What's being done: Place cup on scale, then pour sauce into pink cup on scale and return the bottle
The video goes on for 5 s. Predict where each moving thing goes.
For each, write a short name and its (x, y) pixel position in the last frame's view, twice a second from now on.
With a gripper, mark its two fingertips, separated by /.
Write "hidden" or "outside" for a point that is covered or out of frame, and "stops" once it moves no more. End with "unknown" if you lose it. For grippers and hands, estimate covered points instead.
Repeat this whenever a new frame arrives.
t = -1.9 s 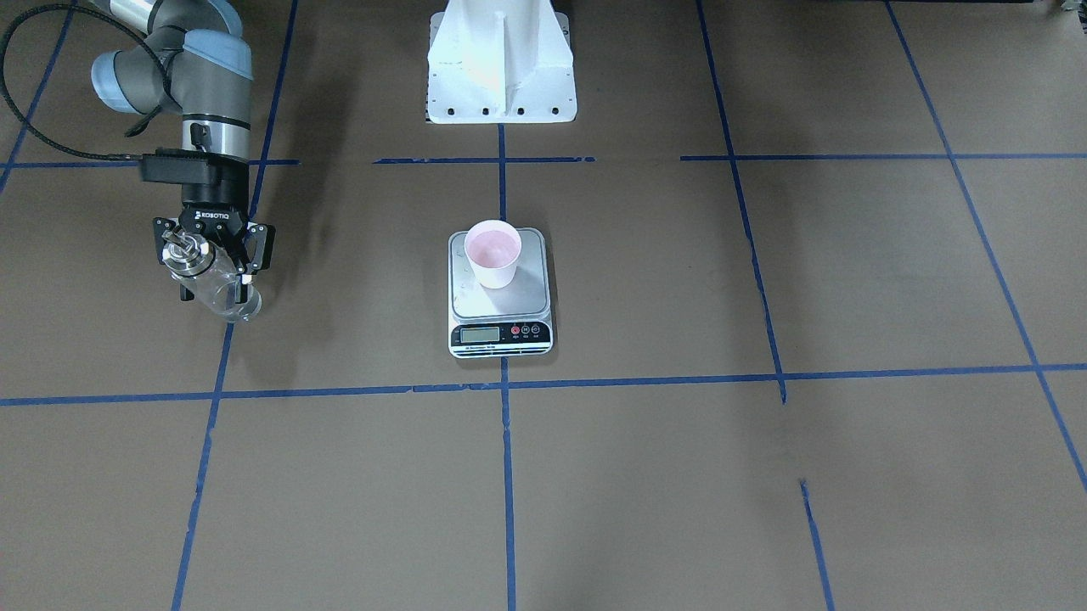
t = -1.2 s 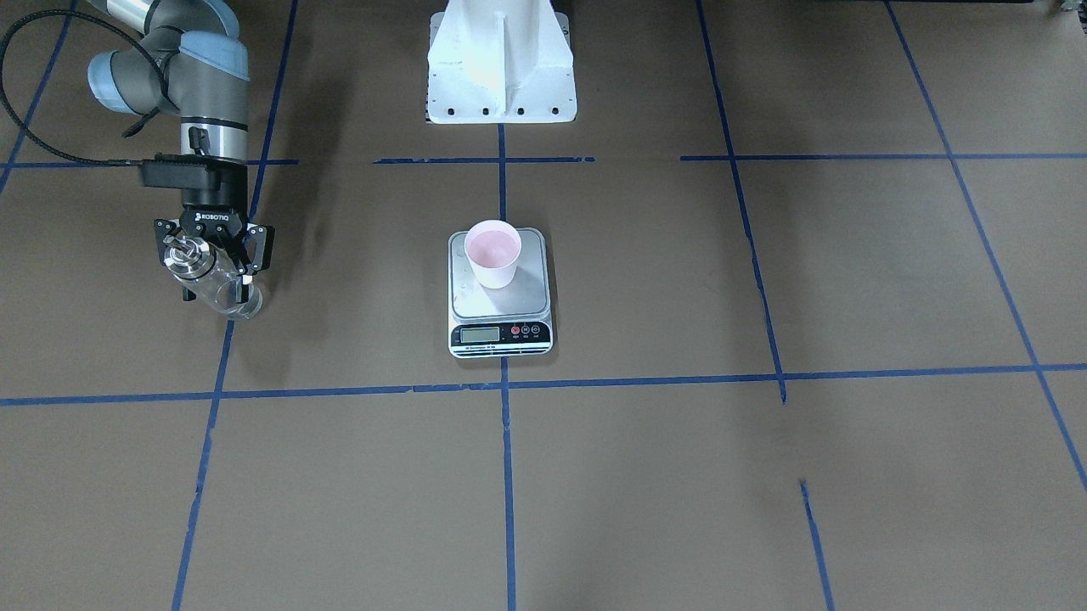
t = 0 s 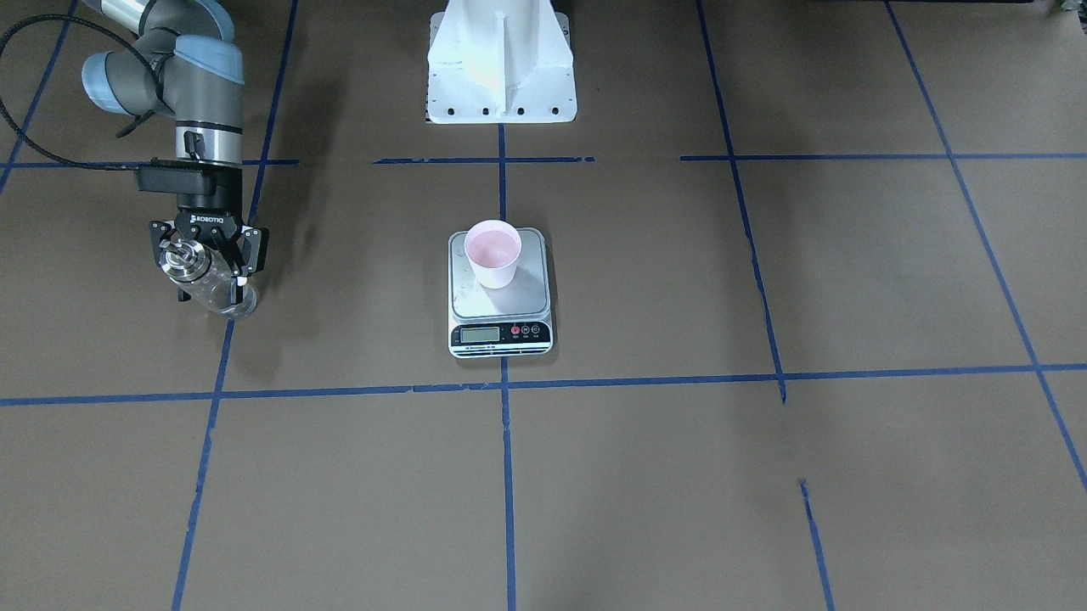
robot's right gripper: (234, 303)/(187, 300) (234, 303)/(187, 300) (233, 303)/(186, 300) (235, 302)/(183, 298) (242, 296)/(175, 292) (245, 282)/(180, 279) (246, 250)/(182, 249) (210, 205)/(143, 205) (171, 175)/(97, 168) (119, 165)/(33, 153) (40, 174)/outside

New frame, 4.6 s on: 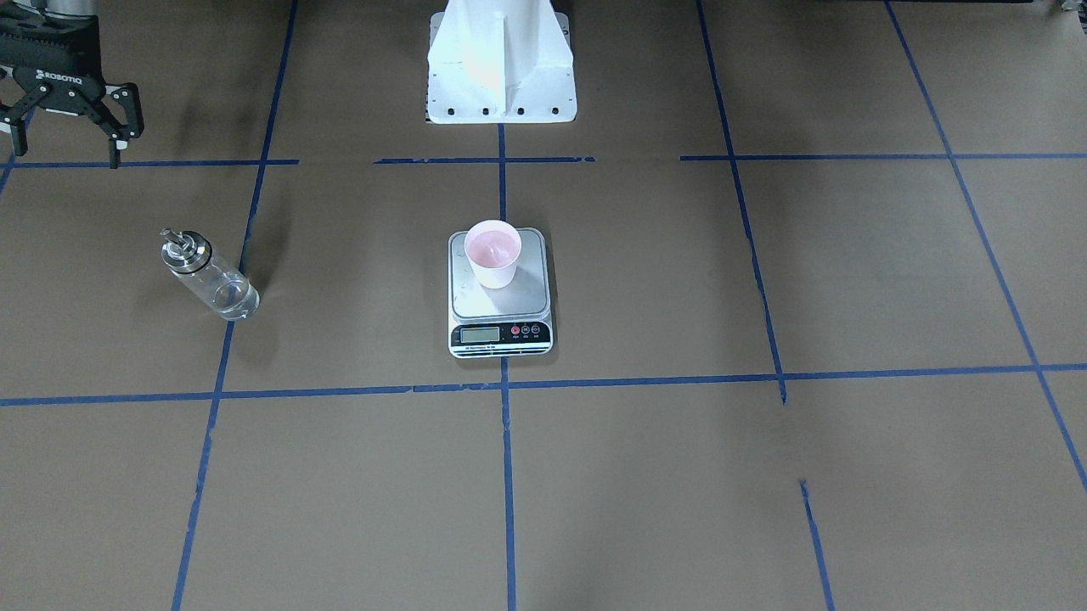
robot's right gripper: (110, 166)/(23, 154) (16, 179)/outside outside outside outside outside outside outside outside stops

